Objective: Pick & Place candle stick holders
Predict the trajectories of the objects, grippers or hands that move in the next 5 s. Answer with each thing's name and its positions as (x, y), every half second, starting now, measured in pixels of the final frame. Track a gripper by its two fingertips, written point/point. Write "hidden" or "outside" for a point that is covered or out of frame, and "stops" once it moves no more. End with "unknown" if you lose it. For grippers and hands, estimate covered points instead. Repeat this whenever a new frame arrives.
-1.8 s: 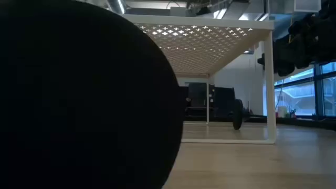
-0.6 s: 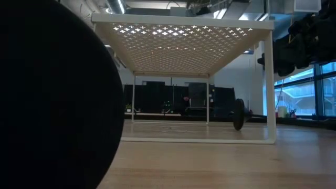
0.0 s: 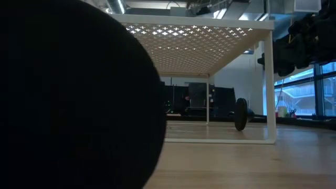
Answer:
black candlestick holder: (79, 96) (79, 96) (80, 96) (82, 96) (84, 96) (87, 96) (82, 96) (65, 96) (70, 96) (82, 96) (80, 96)

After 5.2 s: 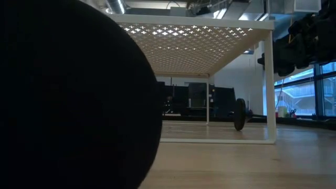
black candlestick holder: (76, 96) (60, 96) (70, 96) (80, 96) (79, 96) (64, 96) (64, 96) (77, 96) (81, 96) (73, 96) (65, 96)
right gripper: (258, 60)/(258, 63) (258, 60)/(258, 63) (258, 60)/(258, 63) (258, 60)/(258, 63) (258, 60)/(258, 63) (258, 60)/(258, 63) (258, 60)/(258, 63) (257, 52)/(258, 55) (256, 44)/(257, 47) (254, 37)/(255, 41) (235, 26)/(237, 30)

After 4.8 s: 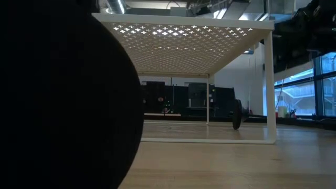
black candlestick holder: (66, 96) (65, 96) (73, 96) (81, 96) (79, 96) (70, 96) (68, 96) (76, 96) (81, 96) (76, 96) (72, 96)
black candlestick holder: hidden hidden hidden (165, 20) (166, 20) (166, 20) (166, 20) (164, 18) hidden (175, 17) (173, 18)
right gripper: (252, 34)/(253, 38) (210, 14)/(213, 19) (183, 16)/(187, 19) (168, 20)/(176, 22) (169, 21)/(178, 23) (168, 23)/(178, 25) (165, 29)/(176, 31) (168, 34)/(178, 36) (188, 33)/(198, 37) (211, 40)/(219, 43) (229, 48)/(234, 50)
left gripper: outside (148, 1)/(150, 3) outside outside outside outside outside (144, 1)/(145, 2) outside (141, 3)/(142, 7) (142, 2)/(142, 5)

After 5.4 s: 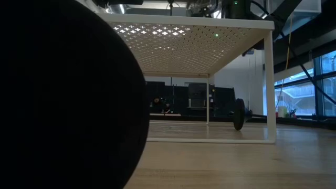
black candlestick holder: (69, 96) (74, 96) (78, 96) (77, 96) (74, 96) (73, 96) (73, 96) (72, 96) (75, 96) stops
right gripper: (243, 55)/(245, 56) (242, 55)/(245, 56) (242, 56)/(245, 57) (242, 56)/(245, 57) (242, 56)/(245, 57) (236, 49)/(240, 50) (224, 38)/(232, 40) (221, 22)/(230, 25) outside outside outside

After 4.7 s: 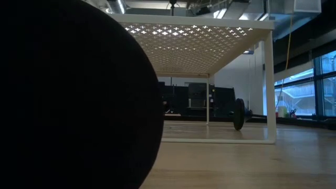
right gripper: outside outside outside outside (260, 47)/(264, 51) (263, 42)/(266, 46) (266, 39)/(269, 44) (266, 36)/(269, 40) stops

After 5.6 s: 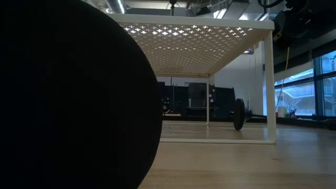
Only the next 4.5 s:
left gripper: outside outside outside outside outside outside outside (167, 36)/(183, 36) (168, 38)/(183, 38) (169, 43)/(184, 43)

